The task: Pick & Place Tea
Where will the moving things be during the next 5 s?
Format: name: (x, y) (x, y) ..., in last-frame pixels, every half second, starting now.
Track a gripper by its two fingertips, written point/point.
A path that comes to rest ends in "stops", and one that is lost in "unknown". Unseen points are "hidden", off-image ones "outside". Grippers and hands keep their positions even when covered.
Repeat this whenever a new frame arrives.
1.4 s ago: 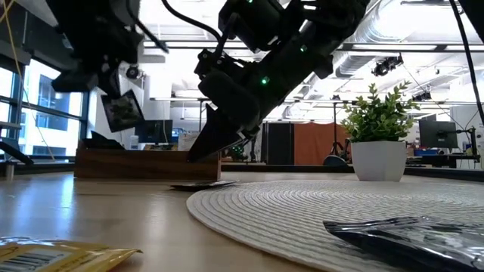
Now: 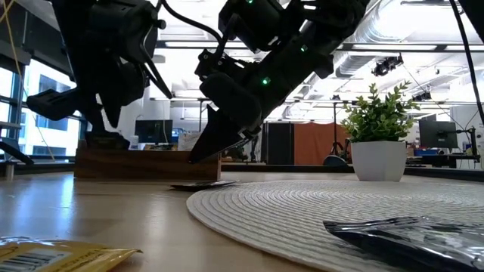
black tea packet: (203, 185) (203, 185) (203, 185) (203, 185) (194, 184) (182, 178) (176, 178) (145, 133) (115, 93) (115, 122) (107, 144)
robot's left gripper: (116, 127)/(106, 133) (126, 95)/(117, 101) (138, 113)/(137, 108) (126, 178)/(139, 161) (150, 192)/(166, 175) (163, 182)/(179, 166) (173, 183)/(178, 178) (114, 114)/(114, 114) (113, 94)/(113, 94) (115, 125)/(115, 125) (109, 142)/(109, 142)
robot's right gripper: (189, 160)/(189, 160) (186, 154)/(186, 154) (223, 107)/(223, 107) (223, 160)/(223, 160) (205, 190)/(205, 190) (203, 189)/(203, 189) (201, 182)/(201, 182) (212, 109)/(212, 109) (215, 96)/(215, 96) (220, 102)/(220, 102) (220, 102)/(220, 102)

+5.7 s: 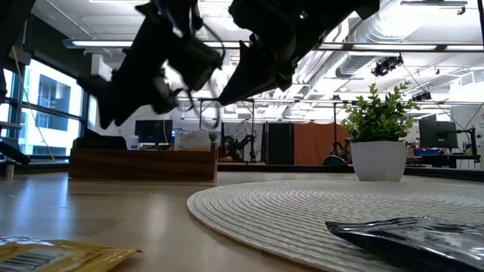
yellow-orange tea packet: hidden hidden hidden hidden hidden hidden (51, 185) (95, 186) (130, 187) (133, 186) (143, 179)
robot's left gripper: (117, 125)/(105, 128) (143, 63)/(140, 58) (119, 39)/(102, 11) (64, 93)/(32, 64) outside outside (32, 186)/(39, 187) (87, 186)/(98, 183) (120, 193)/(132, 189) (117, 204)/(124, 203) (123, 204)/(123, 204)
robot's right gripper: (220, 102)/(220, 102) (237, 93)/(237, 93) (312, 32)/(311, 34) (349, 72)/(301, 95) (252, 78)/(233, 95) (224, 83)/(213, 97) (191, 70)/(191, 84) (163, 140)/(177, 153) (192, 178)/(205, 190) (186, 174)/(199, 186) (181, 167)/(193, 179)

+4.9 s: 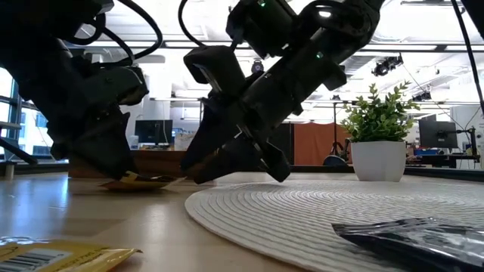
black tea packet: (426, 245) (426, 245) (426, 245) (426, 245) (426, 245) (426, 245) (426, 245) (421, 245) (361, 201) (219, 107) (204, 113)
yellow-orange tea packet: (142, 182) (145, 169) (147, 155) (150, 142) (154, 153) stops
robot's left gripper: (120, 205)/(121, 205) (134, 145)/(134, 145) (157, 106)/(157, 106) (159, 131)/(159, 132) (166, 131)/(163, 141) (174, 106)/(173, 101) (156, 121)/(143, 102) (138, 119)/(130, 93) (157, 90)/(154, 64) (186, 72)/(188, 40) (187, 110)/(190, 89)
robot's right gripper: (181, 168)/(193, 180) (182, 83)/(189, 98) (196, 63)/(202, 76) (207, 79)/(213, 90) (207, 79)/(212, 90) (228, 50)/(228, 67) (479, 82)/(407, 107) outside/(411, 247) (427, 237)/(421, 236) (218, 97)/(217, 95) (209, 106)/(208, 105)

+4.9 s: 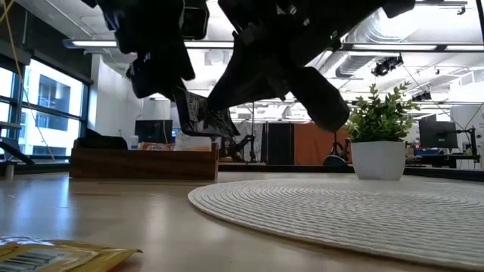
black tea packet: (204, 113) (205, 114) (204, 114) (195, 131) (157, 113) (127, 112) (124, 104) (130, 86) (134, 76) (136, 83) (143, 105)
robot's left gripper: (187, 105)/(190, 81) (194, 108)/(196, 97) (195, 104)/(195, 101) (181, 120)/(181, 120) (156, 101)/(156, 101) (109, 107)/(109, 107) (122, 95)/(122, 95) (118, 64)/(118, 64) (123, 61)/(123, 61) (122, 62)/(122, 62) (140, 79)/(139, 79)
robot's right gripper: (209, 105)/(208, 105) (209, 104)/(208, 103) (207, 101)/(207, 100) (207, 102)/(204, 94) (224, 79)/(226, 74) (217, 77)/(219, 74) (193, 56)/(198, 57) (168, 63)/(170, 68) (151, 63)/(154, 68) (154, 71)/(154, 72) (165, 102)/(165, 102)

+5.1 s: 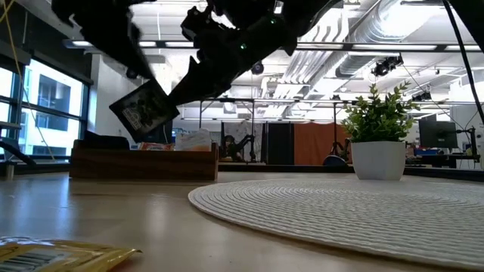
black tea packet: (144, 110) (148, 118) (148, 118) (136, 105) (123, 109) (114, 128) (114, 136) (116, 136) (118, 127) (115, 130) (115, 134)
robot's left gripper: (153, 80)/(150, 78) (163, 103)/(159, 107) (165, 101)/(163, 104) (150, 102)/(150, 102) (127, 85)/(127, 85) (117, 114)/(117, 114) (123, 116)/(123, 116) (117, 123)/(117, 123) (120, 114)/(120, 114) (117, 110)/(117, 110) (117, 109)/(117, 109)
robot's right gripper: (165, 103)/(165, 103) (168, 107)/(168, 107) (169, 108)/(169, 108) (168, 107)/(168, 108) (169, 110)/(173, 111) (168, 108)/(171, 110) (165, 104)/(168, 106) (162, 100)/(167, 102) (139, 97)/(144, 95) (122, 110)/(127, 108) (127, 117)/(127, 117)

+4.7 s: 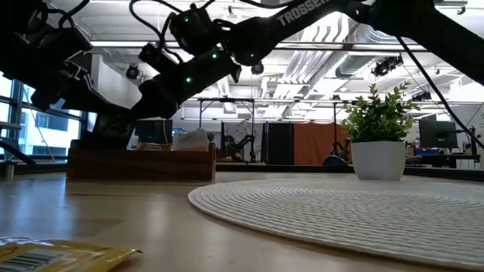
black tea packet: (113, 133) (115, 135) (118, 138) (116, 141) (113, 144) (113, 144) (113, 144) hidden hidden (113, 144) (113, 144)
yellow-orange tea packet with barcode: (51, 256) (51, 256) (51, 256) (51, 256) (51, 256) (51, 256) (51, 256) (49, 241) (83, 153) (160, 62) (173, 65)
robot's left gripper: (117, 110)/(117, 110) (117, 109)/(117, 110) (112, 107)/(116, 109) (112, 106)/(116, 107) (112, 107)/(115, 108) (118, 108)/(121, 106) (133, 52)/(127, 39) (139, 51)/(133, 37) (133, 55)/(124, 40) (129, 52)/(119, 51) (138, 52)/(131, 59)
robot's right gripper: (127, 116)/(130, 114) (127, 119)/(127, 119) (128, 128)/(128, 128) (128, 136)/(129, 136) (129, 115)/(136, 113) (167, 18)/(165, 28) outside/(89, 30) outside (107, 233)/(108, 230) (171, 27)/(170, 28) (180, 78)/(180, 78)

